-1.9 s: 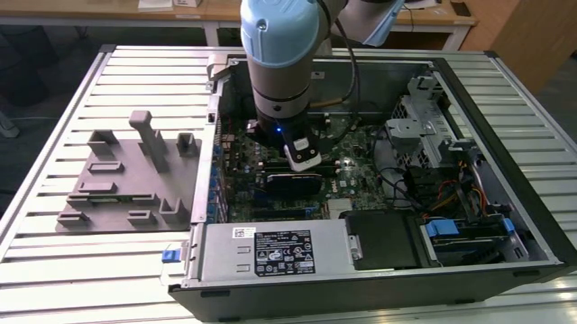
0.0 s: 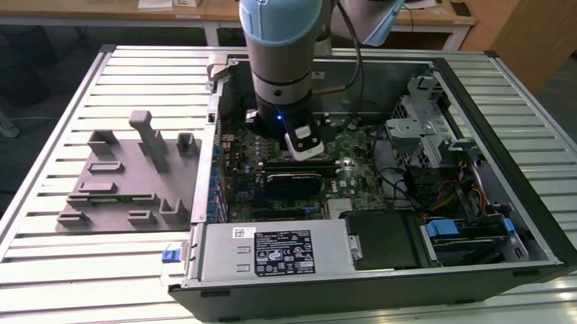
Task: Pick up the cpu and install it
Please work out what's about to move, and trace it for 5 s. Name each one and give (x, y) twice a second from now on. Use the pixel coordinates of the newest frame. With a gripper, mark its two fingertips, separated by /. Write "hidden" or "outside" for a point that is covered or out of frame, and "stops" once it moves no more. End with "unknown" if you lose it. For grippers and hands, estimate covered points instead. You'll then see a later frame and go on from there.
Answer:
gripper: (285, 146)/(284, 146) (285, 140)/(285, 140) (285, 137)/(285, 137) (285, 137)/(285, 137) (287, 138)/(287, 138) (292, 138)/(292, 138) (296, 140)/(296, 140) (298, 142)/(298, 142) (299, 145)/(298, 145) stops

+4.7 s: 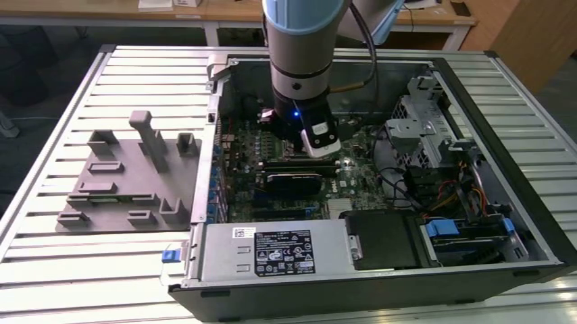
gripper: (299, 148)/(298, 148) (299, 149)/(298, 149) (298, 150)/(298, 150) (297, 152)/(297, 152) (294, 153)/(294, 153) (293, 155)/(293, 155) (293, 156)/(293, 156) (292, 156)/(291, 156) (290, 156)/(289, 156) stops

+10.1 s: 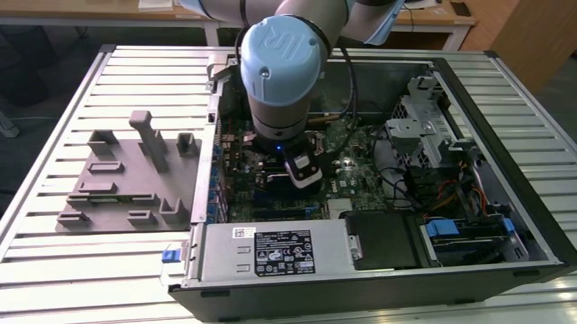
gripper: (280, 157)/(280, 157) (280, 155)/(280, 155) (281, 152)/(280, 152) (282, 150)/(281, 150) (283, 152)/(283, 152) (287, 151)/(287, 151) (290, 150)/(290, 150) (292, 147)/(292, 146) (294, 146)/(293, 146) (298, 146)/(298, 146) (302, 145)/(302, 145)

